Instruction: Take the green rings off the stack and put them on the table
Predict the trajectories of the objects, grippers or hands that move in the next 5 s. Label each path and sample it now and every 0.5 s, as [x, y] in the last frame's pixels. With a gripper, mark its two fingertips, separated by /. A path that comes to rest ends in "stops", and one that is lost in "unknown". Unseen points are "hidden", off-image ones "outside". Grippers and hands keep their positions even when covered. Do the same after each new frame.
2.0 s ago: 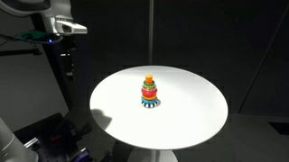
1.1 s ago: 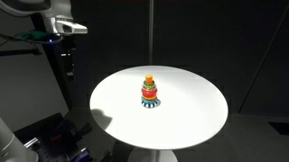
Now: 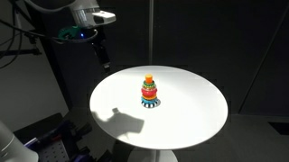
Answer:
dark green ring: [149, 83] [149, 83] [149, 83] [149, 83] [149, 83] [149, 83] [149, 83] [149, 83] [149, 83] [148, 80] [147, 75]
light green ring: [149, 86] [149, 86] [149, 86] [149, 86] [149, 86] [149, 86] [149, 86] [149, 86] [149, 85] [148, 83] [147, 77]
gripper: [107, 73]/[103, 66] [125, 73]/[117, 67] [131, 73]/[121, 68] [131, 76]/[123, 71] [139, 82]/[131, 76] [143, 87]/[135, 80] [148, 87]/[140, 81] [152, 87]/[143, 81] [151, 87]/[143, 81] [151, 87]/[144, 83] [150, 82]/[144, 78]

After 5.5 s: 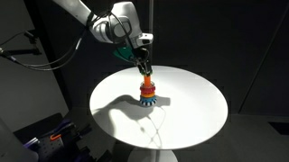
dark green ring: [146, 70] [140, 70] [135, 71] [129, 75] [124, 79] [124, 82] [125, 83] [131, 99] stops
light green ring: [146, 72] [141, 72] [135, 73] [130, 77] [124, 82] [124, 84] [125, 86] [122, 101] stops
gripper: [148, 76]/[142, 73] [144, 73]/[138, 70] [137, 77]/[131, 74] [128, 84]/[122, 79] [123, 87]/[118, 81] [124, 88]/[119, 82] [125, 90]/[120, 84] [127, 90]/[120, 82] [126, 90]/[119, 83] [131, 87]/[124, 80] [132, 81]/[125, 75]

